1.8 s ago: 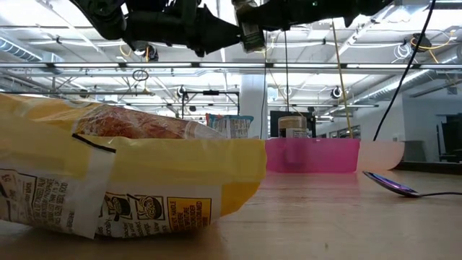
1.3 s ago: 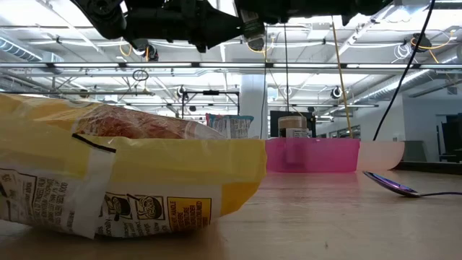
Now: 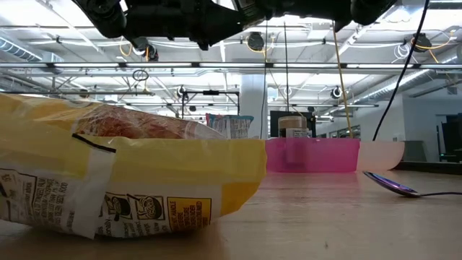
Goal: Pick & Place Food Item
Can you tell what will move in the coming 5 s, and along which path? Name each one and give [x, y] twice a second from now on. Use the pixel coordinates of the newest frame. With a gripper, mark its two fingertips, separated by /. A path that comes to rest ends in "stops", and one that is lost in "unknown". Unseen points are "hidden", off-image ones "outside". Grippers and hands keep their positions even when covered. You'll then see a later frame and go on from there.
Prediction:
dark-lidded spice jar: [246, 7] [245, 7] [245, 7] [244, 7] [243, 10] [242, 12] [232, 29] [238, 41] [247, 47] [254, 51] [254, 51]
robot's left gripper: [244, 24]/[244, 14] [248, 25]/[251, 10] [250, 30]/[256, 15] [258, 30]/[262, 23] [257, 31]/[263, 16] [257, 32]/[262, 26] [241, 51]/[247, 51] [236, 65]/[241, 67] [247, 77]/[252, 81] [250, 75]/[254, 79] [250, 75]/[254, 79]
robot's right gripper: outside/[233, 2] outside/[233, 5] outside outside/[233, 0] outside/[233, 5] outside/[233, 6] outside/[245, 2] [257, 21]/[257, 14] [258, 32]/[256, 26] [254, 45]/[252, 39] [253, 46]/[251, 41]

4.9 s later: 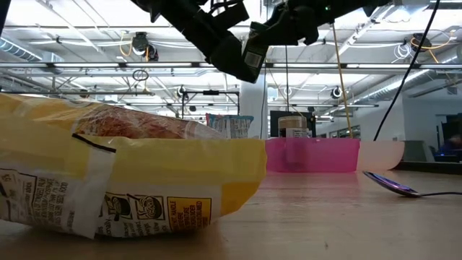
dark-lidded spice jar: [254, 51] [255, 51] [261, 53] [281, 76] [299, 102] [311, 132] [317, 140] [318, 140] stops
robot's left gripper: [250, 75]/[254, 79] [251, 75]/[255, 79] [243, 63]/[251, 70] [232, 66]/[233, 65] [233, 70]/[230, 63] [228, 76]/[220, 66] [229, 96]/[222, 86] [231, 94]/[225, 83] stops
robot's right gripper: [253, 46]/[251, 41] [252, 45]/[251, 42] [258, 47]/[257, 43] [277, 61]/[277, 60] [294, 90]/[295, 89] [304, 117]/[307, 115] [310, 127]/[312, 127] [319, 139]/[321, 139] [322, 144]/[323, 145] stops

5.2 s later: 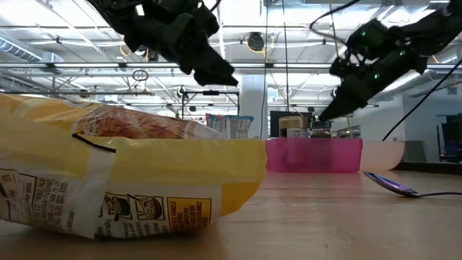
iridescent metal spoon: [417, 190] [417, 190] [417, 190] [417, 190] [417, 190] [417, 190] [417, 190] [420, 191] [435, 191] [443, 192] [445, 194]
robot's left gripper: [236, 86]/[231, 75] [254, 21]/[256, 5] [255, 2]/outside [250, 57]/[249, 49] [236, 48]/[227, 29] outside outside outside stops
robot's right gripper: [320, 125]/[321, 127] [313, 38]/[307, 53] outside/[301, 15] [305, 57]/[288, 68] [357, 78]/[325, 92] [354, 110]/[334, 130] [359, 157]/[335, 177] [397, 186]/[362, 204] [387, 199]/[378, 203] [386, 191]/[376, 197] [420, 189]/[394, 203]

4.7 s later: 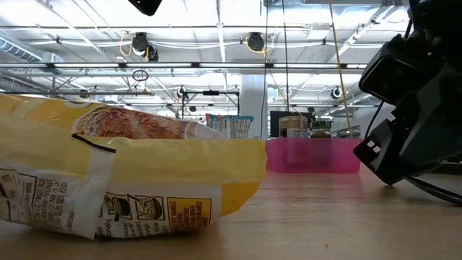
iridescent metal spoon: [445, 194] [446, 194] [449, 192] [453, 190] [453, 190] [453, 190] [453, 190] [453, 190] [453, 190] [453, 190] [447, 182]
robot's right gripper: [405, 188]/[385, 198] [421, 205]/[398, 217] [443, 238]/[418, 244] outside [433, 216]/[415, 225] outside/[447, 214] outside/[438, 213] outside/[440, 216] outside/[448, 223] outside/[450, 218] outside/[450, 219]

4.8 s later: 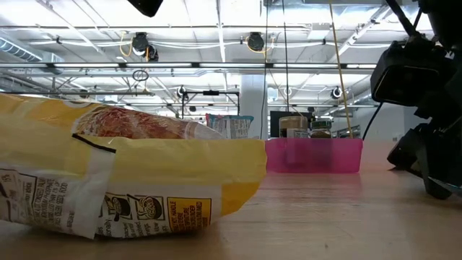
iridescent metal spoon: [453, 190] [437, 171] [420, 151] [352, 83] [306, 57] [295, 57] [291, 50] [287, 52] [284, 52] [279, 52] [255, 44]
robot's left gripper: outside outside outside outside [253, 42]/[258, 19] [262, 28]/[269, 0] [265, 31]/[273, 6] [268, 25]/[271, 15] [269, 23]/[269, 22] [268, 22]/[268, 22] [258, 22]/[258, 22]
robot's right gripper: outside/[450, 218] outside outside [298, 45]/[297, 45] [270, 9]/[270, 9] [266, 14]/[266, 14] [265, 6]/[265, 6] [264, 7]/[264, 7] [264, 7]/[264, 7] outside/[262, 7] outside

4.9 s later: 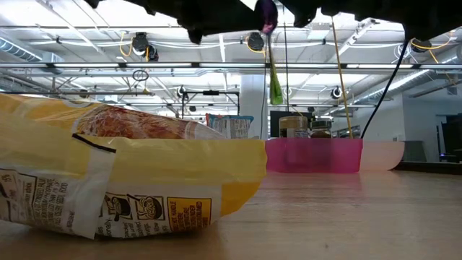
iridescent metal spoon: [271, 51] [190, 17] [149, 40] [140, 85] [144, 101] [151, 126] hidden hidden hidden hidden hidden
robot's left gripper: [265, 24]/[265, 24] outside [148, 15]/[148, 15] [138, 63]/[138, 63] [147, 76]/[147, 76] [153, 99]/[153, 99] [155, 121]/[155, 121] [159, 127]/[159, 128] [158, 129]/[160, 132] [163, 108]/[169, 112] [156, 33]/[160, 25]
robot's right gripper: outside outside outside [256, 39]/[250, 42] [251, 69]/[249, 68] [251, 77]/[249, 76] [251, 80]/[249, 78] [252, 82]/[250, 81] [253, 85]/[251, 83] [253, 85]/[251, 83] [259, 100]/[255, 97]

